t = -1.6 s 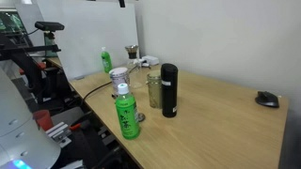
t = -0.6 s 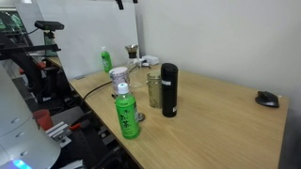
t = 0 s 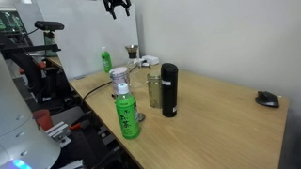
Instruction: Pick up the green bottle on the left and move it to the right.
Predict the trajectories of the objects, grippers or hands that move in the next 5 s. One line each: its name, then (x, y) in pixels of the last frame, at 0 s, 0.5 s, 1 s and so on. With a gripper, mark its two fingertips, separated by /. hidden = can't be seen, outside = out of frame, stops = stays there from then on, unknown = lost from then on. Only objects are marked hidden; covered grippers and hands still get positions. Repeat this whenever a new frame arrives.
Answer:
gripper: (128, 17)/(116, 19) (128, 17)/(116, 20) (123, 19)/(110, 20) (116, 26)/(104, 27) (112, 29)/(100, 31) (109, 37)/(98, 39) (108, 42)/(97, 45) (108, 42)/(98, 45) (109, 45)/(99, 49) (110, 50)/(101, 53) (108, 50)/(104, 51)

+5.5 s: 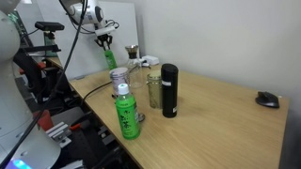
green tea bottle with white cap: (111, 59) (125, 50) (139, 43) (144, 42) (145, 42) (151, 42) (160, 47) (153, 53) (153, 54) (156, 57) (160, 62)
gripper: (109, 49)/(105, 50) (120, 40)/(116, 41) (137, 32)/(133, 34) (140, 30)/(136, 32) (140, 30)/(135, 32) (150, 29)/(146, 31) (159, 34)/(155, 36) (150, 39)/(147, 41) (150, 39)/(147, 41) (158, 44)/(155, 44) (162, 49)/(160, 49)

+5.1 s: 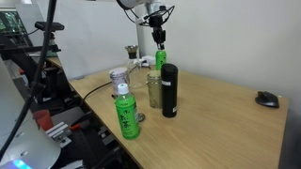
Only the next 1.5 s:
green tea bottle with white cap: (161, 62) (165, 67) (166, 69) (168, 71)
gripper: (163, 50)/(160, 49) (167, 54)/(165, 54) stops

